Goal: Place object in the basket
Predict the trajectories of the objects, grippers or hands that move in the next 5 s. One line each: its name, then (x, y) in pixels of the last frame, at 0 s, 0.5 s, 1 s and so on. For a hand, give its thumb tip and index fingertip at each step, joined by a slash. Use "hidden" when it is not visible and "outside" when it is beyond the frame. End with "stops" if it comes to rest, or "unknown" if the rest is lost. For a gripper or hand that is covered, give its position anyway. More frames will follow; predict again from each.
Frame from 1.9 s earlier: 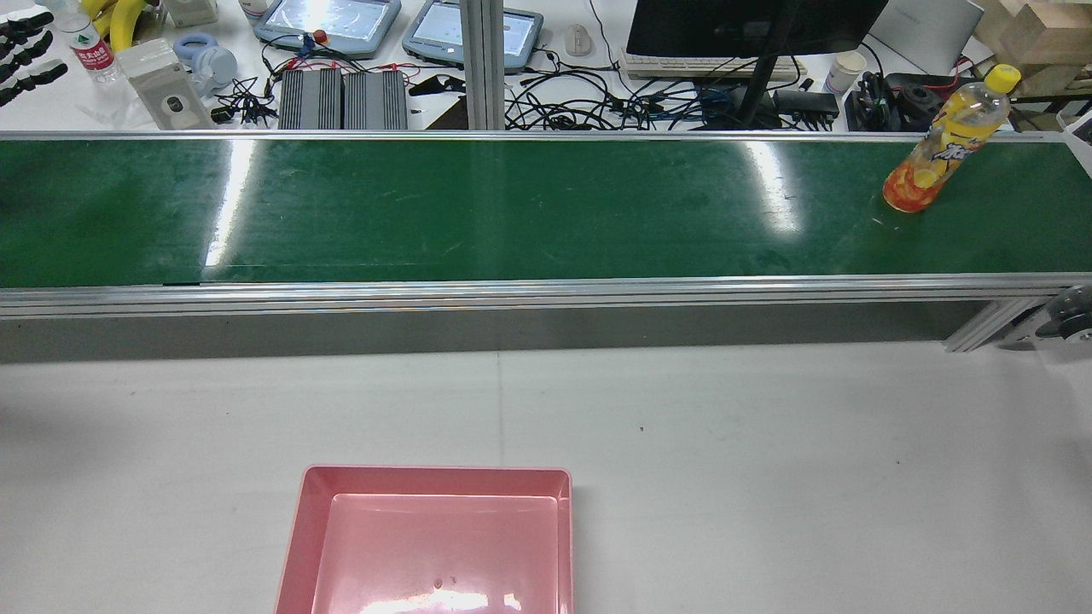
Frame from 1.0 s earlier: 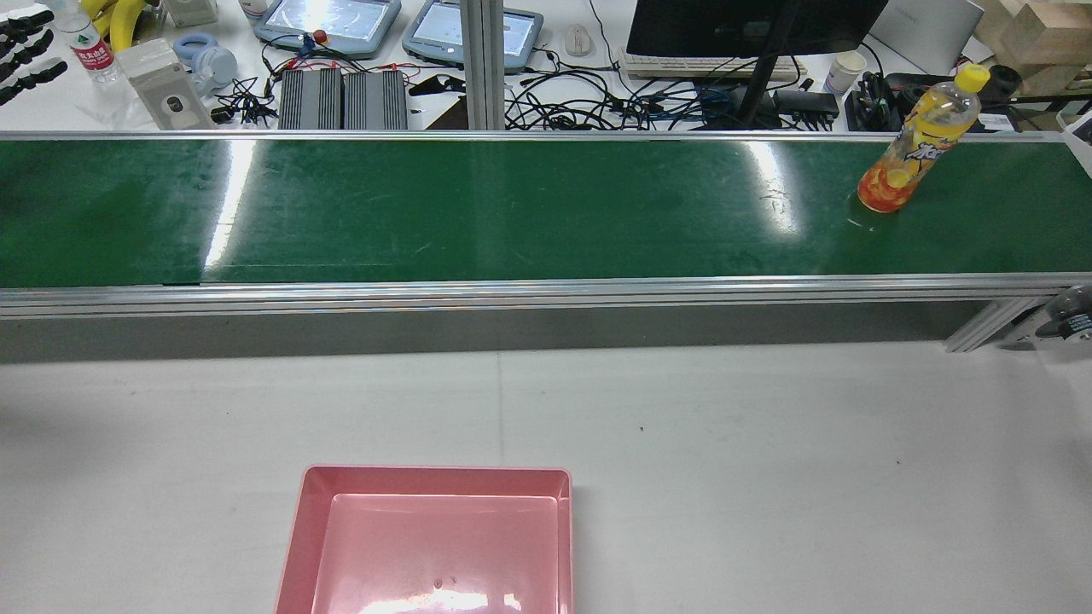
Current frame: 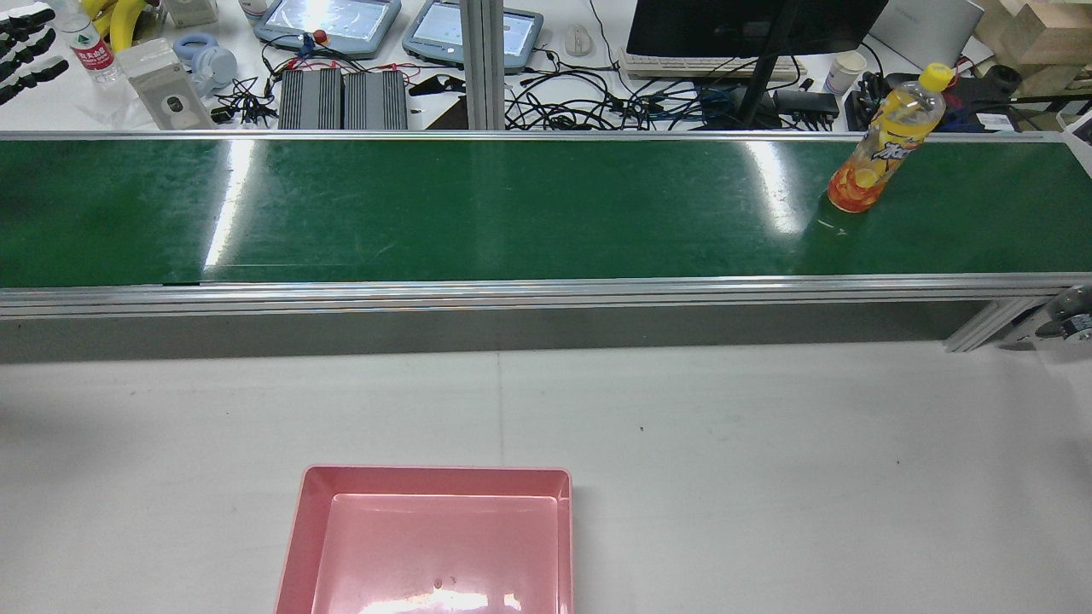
iced tea bottle with yellow cap: (886, 142) (868, 142) (851, 142) (835, 141) (818, 140) (801, 140) (783, 140) (765, 140) (749, 140) (733, 140) (715, 140)

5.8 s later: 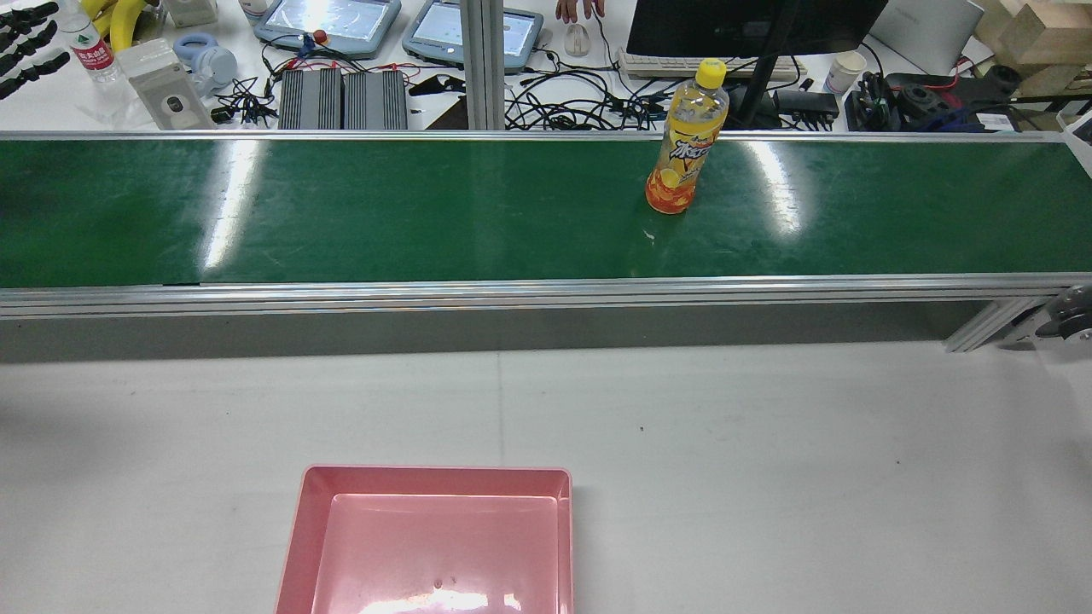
iced tea bottle with yellow cap: (686, 140) (668, 140) (650, 140) (631, 139) (612, 138) (593, 138) (575, 138) (555, 138) (535, 138) (516, 138) (497, 138)
human hand on the right: (602, 15)/(589, 19) (597, 31)/(585, 35) (594, 42)/(581, 47) (594, 41)/(578, 46) (595, 41)/(577, 41) (594, 41)/(580, 42) (594, 39)/(584, 44) (594, 39)/(585, 44) (594, 39)/(584, 43) (594, 38)/(585, 42) outside

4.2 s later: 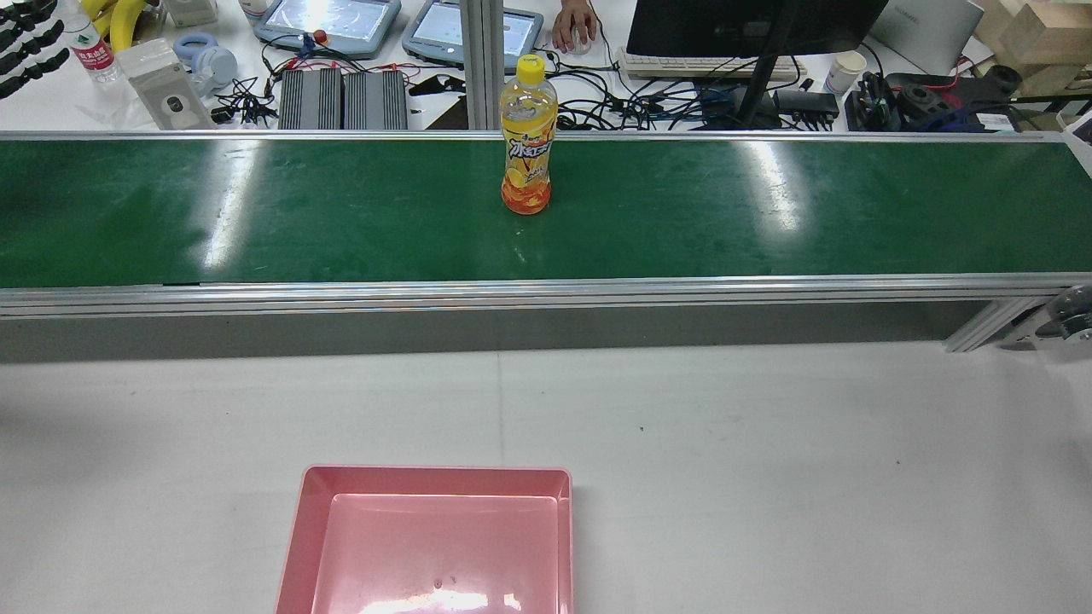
iced tea bottle with yellow cap: (527, 138) (508, 138) (490, 138) (473, 138) (456, 138) (437, 138) (417, 137) (396, 136) (377, 136) (358, 136) (340, 135)
left black and white robot hand: (0, 104)/(55, 0) (0, 108)/(58, 0) (7, 133)/(70, 7) (39, 162)/(104, 23) (116, 166)/(170, 32) (177, 166)/(221, 35) (216, 172)/(251, 43) (253, 179)/(280, 52) (291, 199)/(319, 71) (315, 193)/(340, 69) (335, 178)/(361, 65)

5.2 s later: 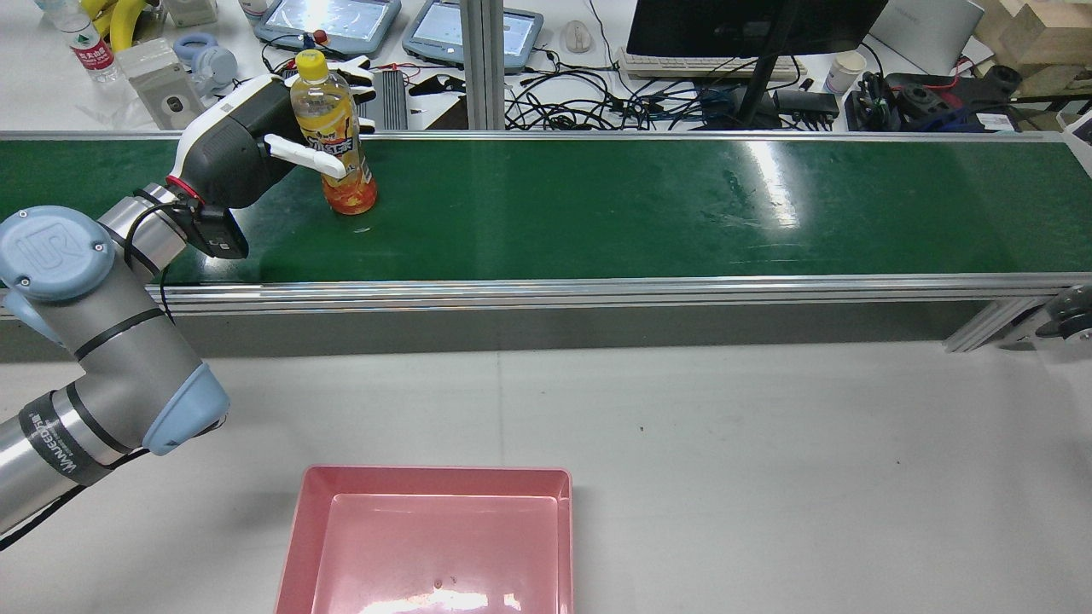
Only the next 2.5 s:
iced tea bottle with yellow cap: (333, 135) (322, 133) (320, 120) (285, 210) (342, 327) (383, 400)
left black and white robot hand: (343, 172)/(369, 63) (346, 155)/(360, 80) (342, 139)/(364, 60) (303, 231)/(340, 142) (354, 359)/(407, 261) (399, 458)/(469, 344)

